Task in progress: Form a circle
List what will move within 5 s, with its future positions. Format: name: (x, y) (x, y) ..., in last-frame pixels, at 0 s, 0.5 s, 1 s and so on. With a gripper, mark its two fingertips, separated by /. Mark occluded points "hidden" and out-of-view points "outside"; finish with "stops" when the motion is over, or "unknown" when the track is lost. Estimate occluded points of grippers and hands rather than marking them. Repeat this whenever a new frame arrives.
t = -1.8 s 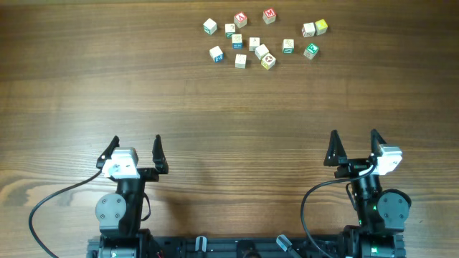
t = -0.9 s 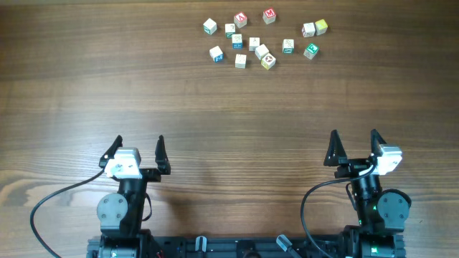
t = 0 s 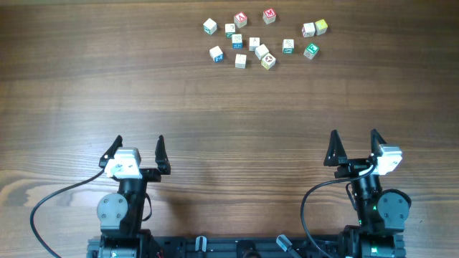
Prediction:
robot's left gripper: (125, 139)/(161, 138) (125, 139)/(161, 138) (125, 139)/(161, 138) (125, 139)/(161, 138) (126, 135)/(160, 133) (105, 108)/(146, 115) (145, 46)/(178, 48) (169, 23)/(190, 15) (204, 27)/(237, 20) (193, 50)/(223, 46) (202, 57)/(230, 53)

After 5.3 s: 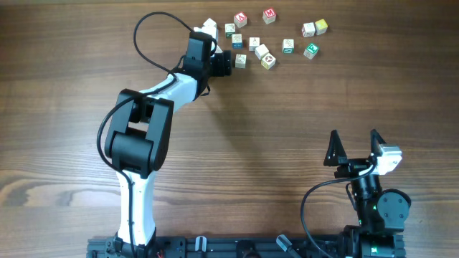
white block with blue side: (216, 54) (216, 54) hidden hidden hidden hidden hidden hidden hidden (238, 97) (238, 97)
robot's left gripper: (210, 58)/(230, 56) (209, 57)/(232, 55) (208, 54)/(236, 52) (216, 52)/(226, 51) (202, 72)/(211, 70) (221, 87)/(231, 87) (247, 105)/(256, 106) (238, 96)/(247, 92) (232, 101)/(246, 96) (223, 97)/(254, 89) (114, 95)/(153, 73)

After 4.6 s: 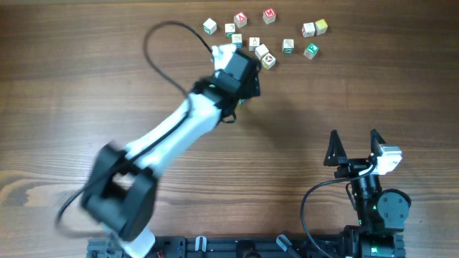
robot's left gripper: (217, 87)/(250, 78) (92, 101)/(129, 74) (51, 128)/(78, 88) (30, 160)/(53, 115) (28, 153)/(46, 107) (28, 159)/(46, 113) (28, 191)/(51, 143) (35, 222)/(59, 173) (37, 233)/(61, 184) (44, 235)/(66, 186) (44, 233)/(66, 184)

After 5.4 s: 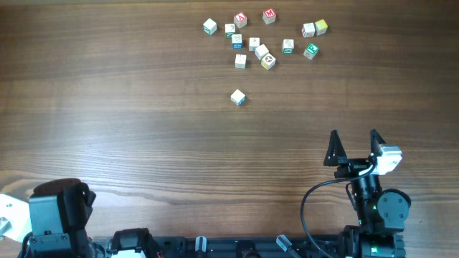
robot's right gripper: (335, 131)/(371, 131) (335, 131)/(371, 131) (341, 127)/(377, 126) (339, 111)/(370, 104) (301, 95)/(313, 98) (307, 69)/(321, 80) (288, 31)/(318, 38) (273, 22)/(301, 29) (248, 29)/(272, 29) (252, 24)/(276, 18) (246, 51)/(264, 45)

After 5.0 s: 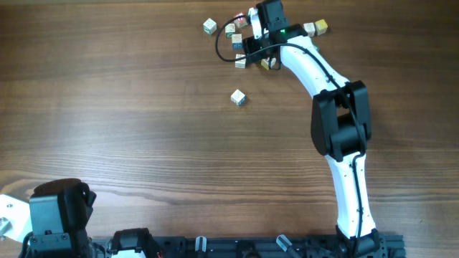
robot's right gripper: (246, 51)/(264, 45) (254, 54)/(267, 48) (257, 51)/(264, 48) (275, 36)/(284, 32) (266, 88)/(273, 85) (260, 97)/(267, 94) (252, 99)/(263, 95) (251, 87)/(267, 83) (281, 35)/(304, 37) (301, 38)/(317, 47) (306, 54)/(317, 61)

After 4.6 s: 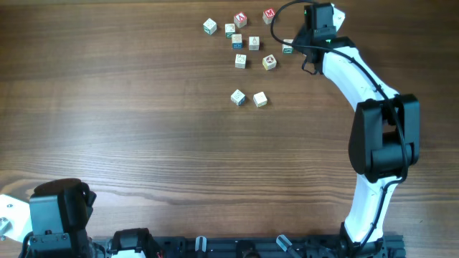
green letter block: hidden hidden hidden hidden (333, 38) (333, 38) (321, 37) (261, 68) hidden hidden hidden
robot's right gripper: (303, 36)/(319, 45) (308, 55)/(316, 60) (311, 34)/(330, 45) (327, 29)/(352, 35) (317, 43)/(342, 41) (327, 40)/(335, 39) (323, 32)/(330, 33) (259, 68)/(266, 67) (217, 112)/(225, 108) (227, 117)/(235, 117) (220, 118)/(234, 119)

